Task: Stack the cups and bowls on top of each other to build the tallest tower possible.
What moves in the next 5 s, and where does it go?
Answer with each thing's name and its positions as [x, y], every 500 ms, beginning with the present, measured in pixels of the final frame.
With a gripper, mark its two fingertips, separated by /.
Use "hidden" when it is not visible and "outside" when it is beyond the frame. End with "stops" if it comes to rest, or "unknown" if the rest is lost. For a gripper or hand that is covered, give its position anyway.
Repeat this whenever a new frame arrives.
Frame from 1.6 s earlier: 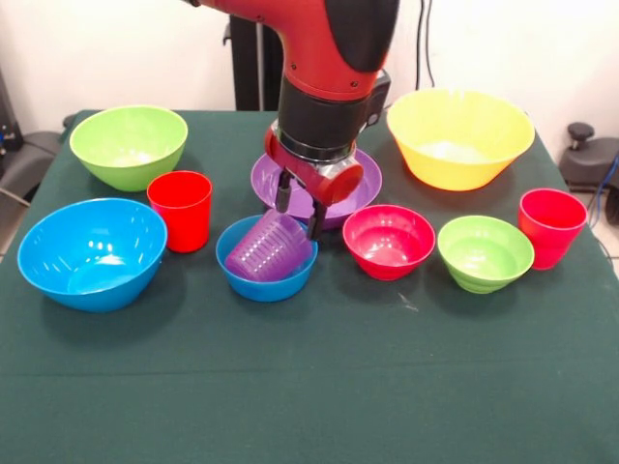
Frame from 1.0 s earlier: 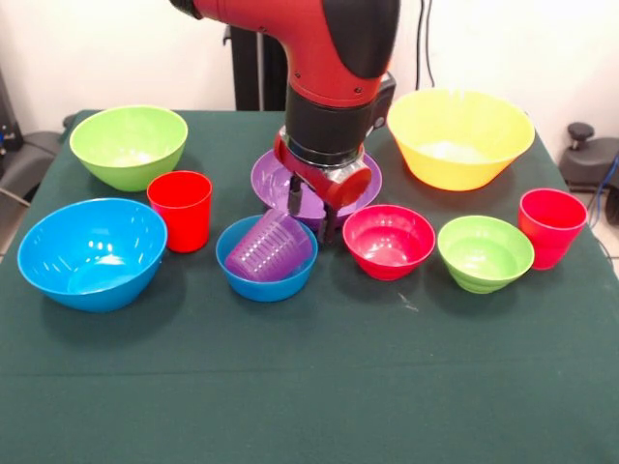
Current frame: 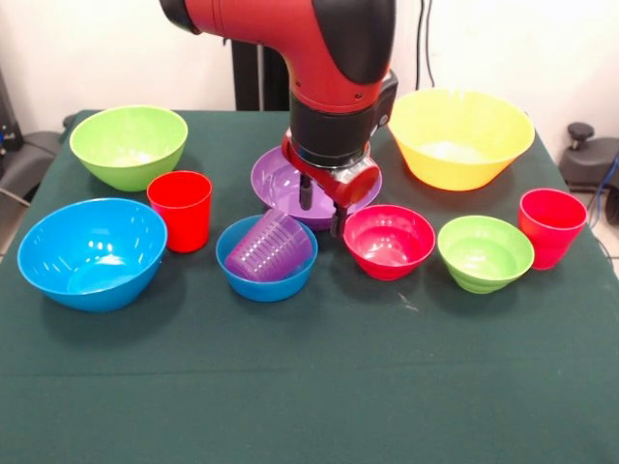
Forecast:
translucent purple cup: [269, 247] [269, 247] [269, 247] [269, 247] [269, 247] [257, 241] [256, 244] [259, 246] stops
gripper: [333, 232]/[310, 212] [329, 233]/[306, 213] [322, 256]/[298, 237] [319, 274]/[294, 256] [320, 267]/[296, 249] [308, 246]/[285, 228] [296, 236]/[273, 219] [305, 237]/[282, 219] [321, 235]/[297, 218] [317, 224]/[293, 206] [293, 219]/[270, 200]

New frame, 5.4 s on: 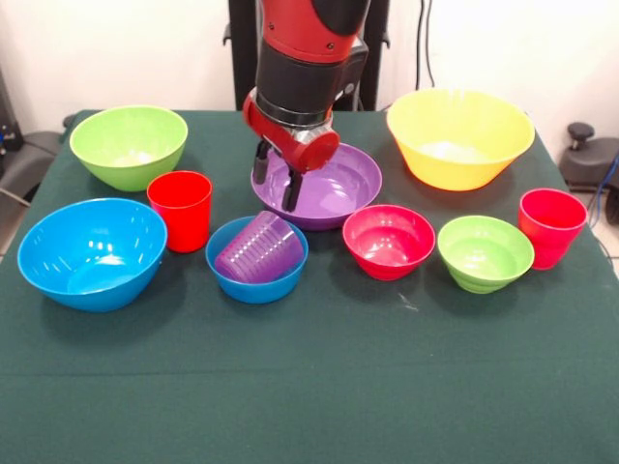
translucent purple cup: [259, 248] [259, 248] [259, 248] [261, 246] [268, 240] [271, 242] [267, 253] [268, 253] [268, 253] [268, 253] [264, 261]
small blue bowl: [257, 261] [257, 261] [257, 261] [259, 260] [266, 256] [269, 258] [265, 267] [265, 267] [265, 267] [265, 267] [263, 275]
gripper: [284, 207]/[263, 186] [290, 210]/[269, 189] [291, 210]/[271, 189] [290, 217]/[269, 196] [285, 219]/[264, 198] [284, 219]/[263, 198] [278, 212]/[257, 191] [267, 204]/[246, 182] [281, 209]/[259, 188] [300, 223]/[276, 203] [302, 242]/[277, 223]

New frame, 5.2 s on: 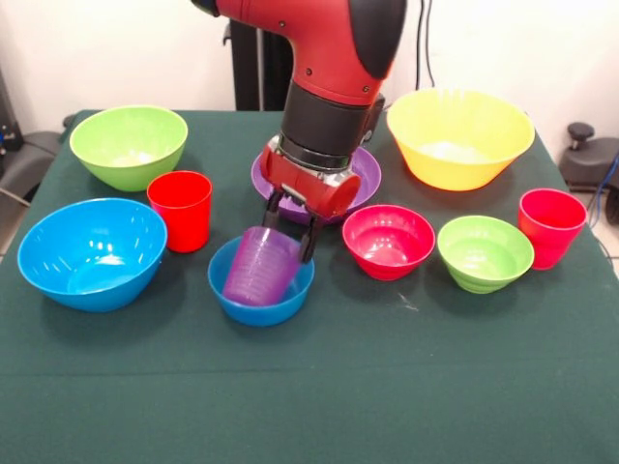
translucent purple cup: [261, 267] [251, 287] [245, 286] [247, 285] [251, 287] stops
small blue bowl: [261, 280] [253, 301] stops
gripper: [300, 255]/[274, 236] [292, 283]/[262, 267] [278, 273]/[249, 257] [251, 251]/[225, 236] [249, 244]/[222, 229] [262, 248]/[235, 233] [278, 256]/[252, 241] [292, 255]/[271, 238] [312, 257]/[293, 239] [312, 264]/[295, 245] [306, 265]/[288, 246]

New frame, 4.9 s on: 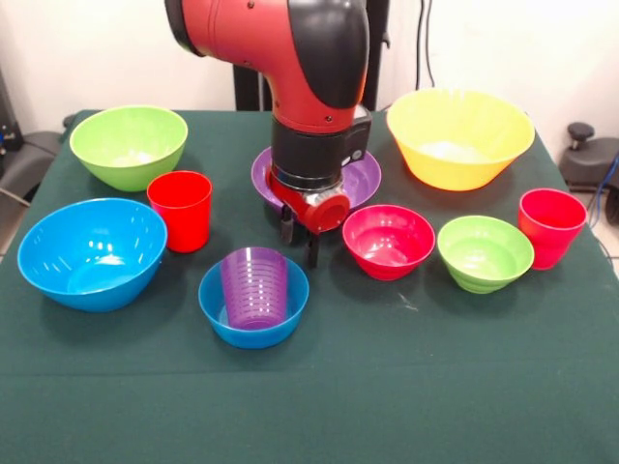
gripper: [306, 265]/[289, 246] [292, 252]/[275, 233] [279, 231]/[262, 212] [277, 254]/[260, 236] [269, 273]/[250, 256] [266, 274]/[247, 257] [264, 273]/[245, 256] [250, 278]/[230, 262] [252, 278]/[231, 262] [250, 281]/[230, 266] [267, 279]/[246, 264]

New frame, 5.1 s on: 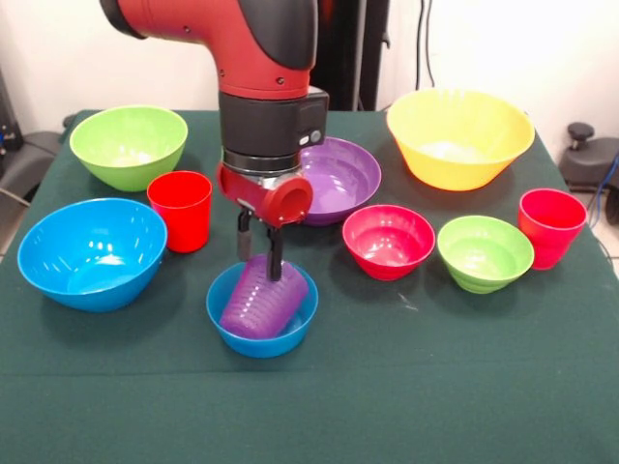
translucent purple cup: [264, 297] [264, 297] [265, 297] [266, 297] [266, 297] [266, 297] [251, 303] [258, 297] stops
small blue bowl: [262, 308] [262, 308] [262, 308] [262, 308] [262, 308] [262, 308] [250, 307] [256, 309] stops
gripper: [270, 277]/[249, 262] [304, 257]/[281, 243] [317, 253]/[293, 238] [317, 254]/[294, 239] [322, 265]/[300, 250] [321, 280]/[298, 265] [304, 276]/[281, 263] [288, 257]/[265, 244] [293, 254]/[269, 242] [299, 256]/[276, 244] [316, 265]/[293, 252]

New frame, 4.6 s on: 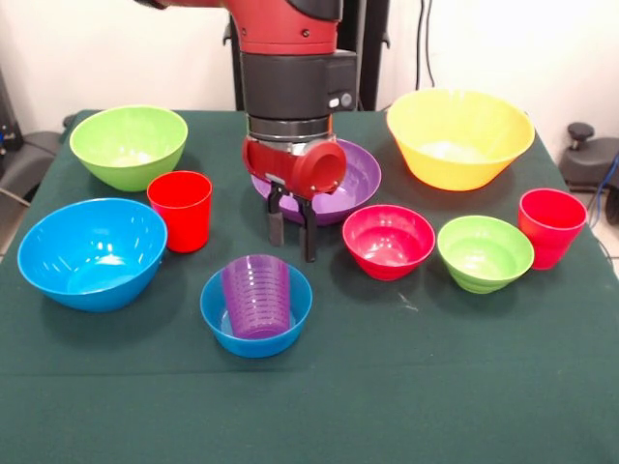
translucent purple cup: [256, 297] [256, 297] [256, 297] [256, 297] [256, 297] [256, 297] [256, 297] [246, 295] [244, 295] [245, 300] [237, 304]
small blue bowl: [256, 309] [256, 309] [256, 309] [256, 309] [256, 309] [256, 309] [256, 309] [246, 311] [244, 312] [245, 315] [237, 317]
gripper: [303, 257]/[280, 245] [315, 267]/[293, 254] [308, 269]/[287, 255] [275, 257]/[255, 243] [260, 234]/[241, 218] [272, 239]/[253, 224] [275, 256]/[256, 242] [278, 278]/[257, 265] [278, 282]/[258, 269] [275, 285]/[255, 272] [255, 289]/[249, 286]

